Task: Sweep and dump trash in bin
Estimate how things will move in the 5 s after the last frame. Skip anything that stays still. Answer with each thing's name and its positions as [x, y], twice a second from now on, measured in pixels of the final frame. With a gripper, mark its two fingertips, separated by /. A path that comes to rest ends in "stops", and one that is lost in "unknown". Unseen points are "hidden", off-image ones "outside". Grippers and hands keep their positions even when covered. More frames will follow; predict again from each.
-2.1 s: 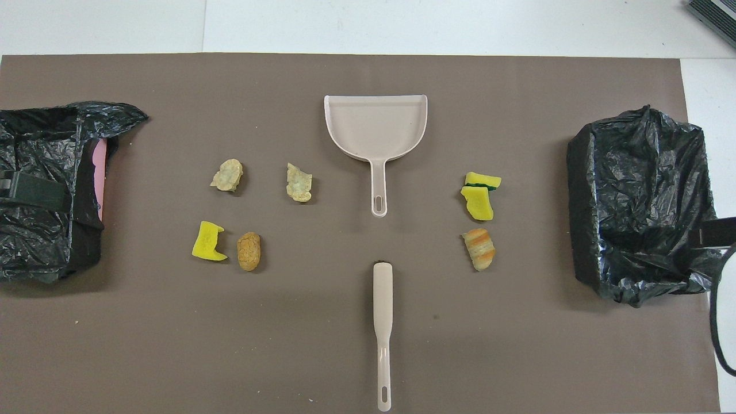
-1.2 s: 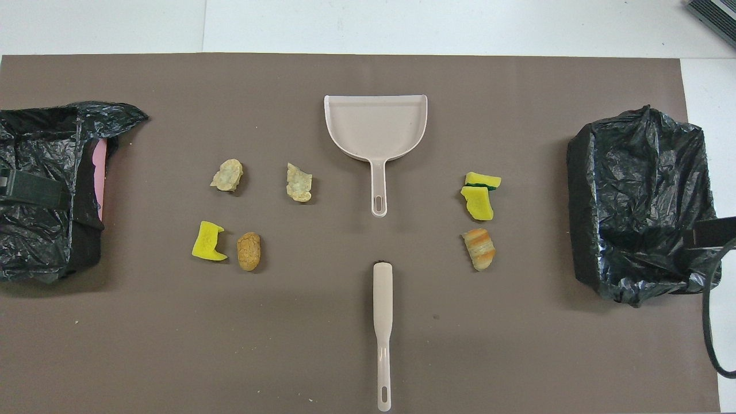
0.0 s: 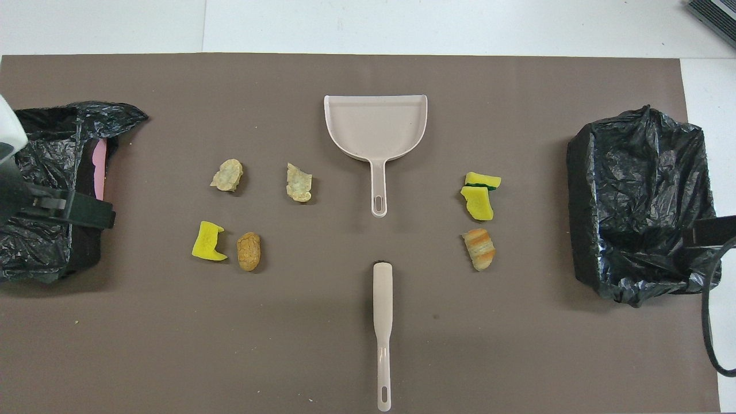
beige hand brush: [383, 329] [383, 329] [383, 329] [383, 329] [383, 329] [383, 329] [373, 327] [323, 301] [234, 249] [178, 245] [186, 286]
robot's left gripper: [107, 219]/[36, 211] [188, 265]/[125, 253] [296, 311]/[242, 297] [352, 344]/[302, 331] [402, 360]/[358, 352] [406, 367]/[366, 359] [385, 367]/[373, 365] [340, 348]/[326, 348] [247, 279]/[233, 282] [187, 265]/[173, 269] [200, 310]/[187, 316]
robot's right gripper: outside/[689, 236] outside/[689, 237] outside/[685, 240] outside/[689, 245] outside/[687, 247] outside/[687, 248] outside/[677, 248] [643, 204]/[580, 209] [524, 172]/[473, 174] [434, 169]/[388, 167] [400, 185]/[358, 186]

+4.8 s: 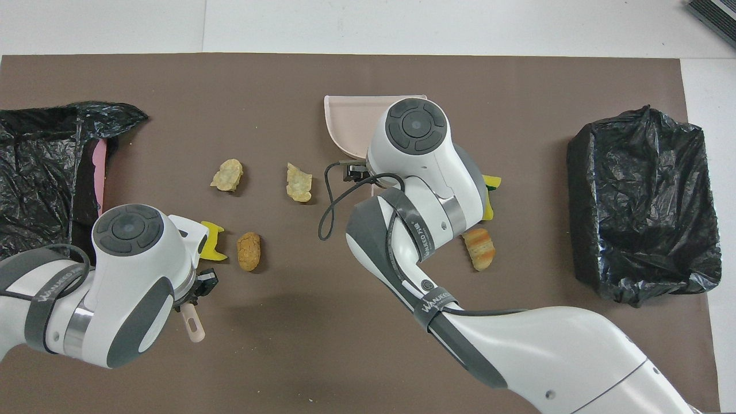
beige dustpan: [376, 132] [376, 132] [382, 124] [398, 150] [372, 208] [346, 220] stops
beige hand brush: [174, 278] [206, 300] [241, 285] [256, 261] [224, 263] [173, 221] [201, 220] [278, 242] [310, 256] [278, 269] [267, 270]
rounded pale bread scrap: [228, 175] [228, 175] [228, 175] [228, 175] [228, 175] [228, 175] [235, 173] [312, 185] [327, 187] stops
jagged pale bread scrap: [299, 183] [299, 183] [299, 183] [299, 183] [299, 183] [299, 183] [299, 183] [341, 190] [359, 198] stops
yellow sponge piece: [208, 241] [209, 241] [239, 222] [257, 197] [258, 198] [258, 198] [262, 200] [313, 221] [347, 227] [340, 227] [338, 227]
brown nugget: [248, 251] [248, 251] [261, 246] [278, 234] [278, 233] [278, 233] [278, 233] [307, 251] [346, 255] [339, 256] [338, 256]
robot's left gripper: [192, 297]/[179, 303] [230, 324]/[218, 331] [265, 310]/[254, 317] [278, 286]/[266, 292] [242, 295]/[228, 299] [180, 253]/[166, 254] [200, 251]/[187, 250] [280, 279]/[268, 276] [305, 286]/[292, 282] [276, 305]/[262, 302] [272, 306]/[258, 305]
robot's right gripper: [401, 178]/[358, 177] [397, 192]/[365, 194] [400, 182]/[385, 184] [463, 187]/[453, 198] [450, 211]/[448, 225] [416, 230]/[413, 244] stops

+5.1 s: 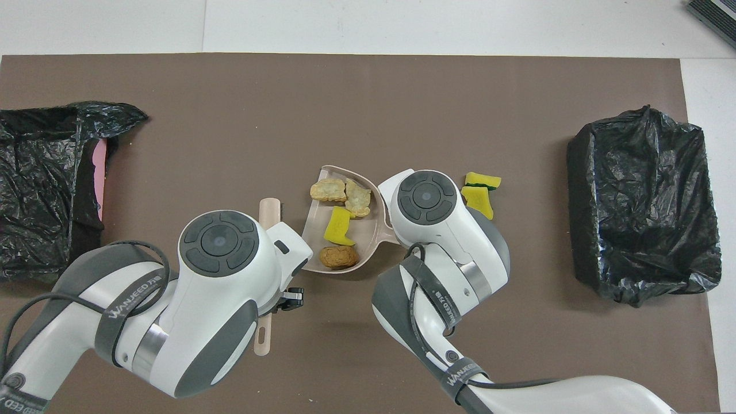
beige dustpan: [345, 222] [345, 222] [404, 192] [483, 175] [630, 194] [711, 198] [697, 213] [709, 215] [641, 191] [554, 168] [410, 166]
beige hand brush: [266, 270] [265, 273] [268, 263] [310, 277] [356, 352] [365, 369] stops
rounded pale bread scrap: [328, 190] [328, 190] [385, 160] [460, 138] [595, 160] [672, 168] [605, 181] [603, 182] hidden [603, 182] [603, 182]
jagged pale bread scrap: [358, 198] [358, 198] [418, 168] [497, 150] [637, 167] [715, 169] [627, 191] [627, 196] [627, 197] hidden [627, 197]
yellow sponge piece: [338, 227] [338, 227] [396, 196] [469, 179] [613, 203] [694, 206] [612, 227] [619, 244] [620, 245] hidden [620, 245]
brown nugget: [338, 256] [338, 256] [393, 227] [463, 214] [609, 240] [687, 241] [623, 254] [629, 253] [629, 253] hidden [629, 253]
robot's left gripper: [274, 306]/[259, 306] [275, 307]/[261, 308] [280, 298]/[265, 299] [321, 311]/[307, 312] [368, 390]/[355, 391] [379, 410]/[366, 411] [391, 405]/[357, 409] [375, 325]/[327, 328] [283, 264]/[228, 264] [168, 216]/[105, 212] [138, 181]/[74, 178]
robot's right gripper: [417, 234]/[413, 248] [417, 233]/[414, 247] [481, 208]/[476, 222] [572, 203]/[566, 219] outside outside outside outside outside [630, 234]/[613, 245] [420, 239]/[403, 239]

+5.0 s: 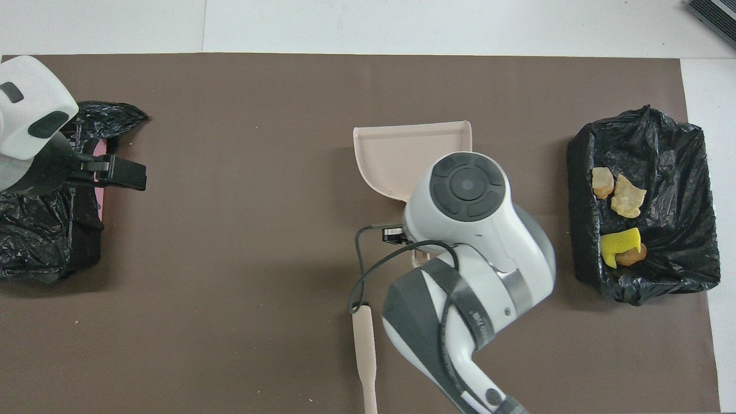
beige dustpan: [415, 166] [353, 164] [352, 159] stops
beige hand brush: [366, 369] [366, 369] [366, 369] [366, 369] [366, 369] [366, 369] [366, 369] [366, 369] [368, 369] [373, 368] [435, 350]
robot's left gripper: [140, 183]/[76, 181] [78, 189]/[12, 177] [65, 214]/outside [73, 217]/[8, 200] [74, 217]/[10, 200] [97, 214]/[33, 195] [224, 216]/[167, 202] [302, 214]/[250, 207] [361, 220]/[315, 215] [380, 225]/[338, 222] [364, 208]/[341, 207]
robot's right gripper: [432, 237]/[416, 239] [350, 232]/[335, 230] [354, 221]/[339, 220] [375, 220]/[347, 222] [436, 258]/[381, 266] [406, 389]/[353, 400] [409, 406]/outside [394, 398]/[350, 407] [382, 401]/[363, 405] [384, 402]/[372, 404] [445, 383]/[432, 386]

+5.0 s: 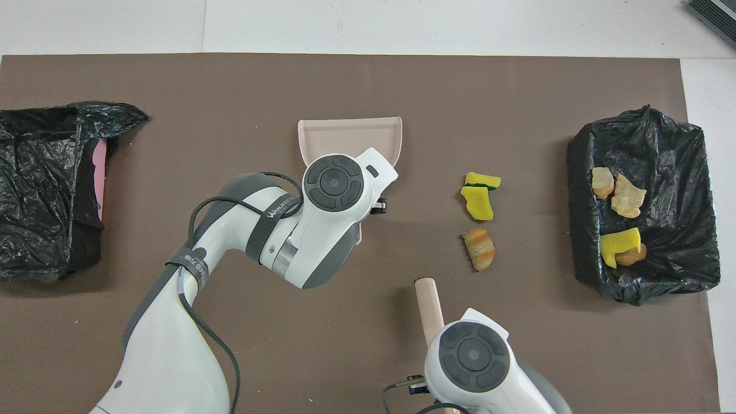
beige dustpan: [352, 154] [353, 155] [348, 169] [354, 196] [354, 213] [351, 216] [350, 214] [350, 213] [349, 215] [347, 222] [345, 223]
beige hand brush: [438, 348] [526, 300] [551, 231] [540, 231] [478, 243] [410, 255] [413, 255] [487, 248] [484, 285] [423, 290] [385, 271]
yellow and green sponge piece: [480, 195] [480, 195] [480, 195] [480, 195] [439, 192] [384, 196] [368, 197] [368, 197] [368, 197] [368, 204] [365, 203]
striped bread piece: [478, 248] [478, 248] [478, 248] [478, 248] [454, 252] [412, 259] [427, 253] [427, 253] [424, 254] [397, 259] [344, 247]
robot's left gripper: [363, 208]/[342, 207] [359, 207]/[345, 206] [320, 215]/[307, 208] [307, 230]/[300, 218] [296, 232]/[293, 218] [292, 237]/[289, 223] [293, 238]/[289, 225] [294, 238]/[290, 224] [293, 238]/[289, 224] [289, 241]/[286, 227] [289, 243]/[286, 229]
robot's right gripper: [450, 382]/[437, 384] [538, 334]/[524, 336] [571, 251]/[559, 255] [555, 251]/[544, 256] [494, 266]/[484, 270] [418, 284]/[408, 287] [427, 287]/[415, 291] [504, 277]/[492, 278] [494, 313]/[482, 314] [428, 320]/[417, 321] [387, 308]/[375, 308]

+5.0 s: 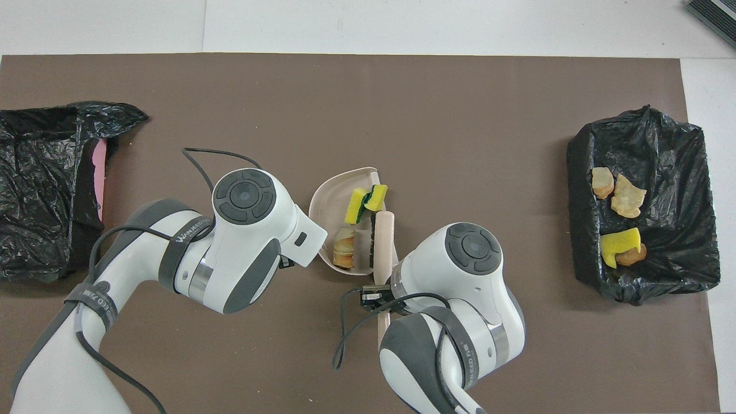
beige dustpan: [345, 223] [345, 223] [345, 222] [345, 221] [341, 219] [306, 210] [234, 199] [127, 193] [17, 184] [2, 213] hidden
beige hand brush: [383, 274] [410, 245] [406, 221] [408, 226] [415, 290] [407, 353] [395, 365] stops
yellow and green sponge piece: [365, 202] [366, 204] [366, 202] [345, 209] [329, 210] [291, 200] [219, 187] [112, 183] [14, 166] hidden [47, 168]
striped bread piece: [344, 247] [342, 247] [343, 246] [342, 245] [336, 243] [297, 235] [223, 226] [120, 223] [18, 223] hidden [40, 210]
robot's left gripper: [289, 243]/[286, 229] [289, 243]/[286, 229] [290, 244]/[287, 230] [290, 244]/[286, 230] [288, 243]/[284, 229] [239, 233]/[236, 218] [161, 220]/[158, 204] [45, 222]/[41, 204] outside outside outside
robot's right gripper: [387, 308]/[376, 308] [424, 280]/[411, 282] [423, 246]/[412, 249] [396, 267]/[385, 269] [441, 324]/[426, 323] [418, 403]/[405, 403] [402, 399]/[389, 399] [401, 397]/[389, 397] [406, 394]/[386, 394] [424, 340]/[378, 339] [493, 253]/[444, 250]

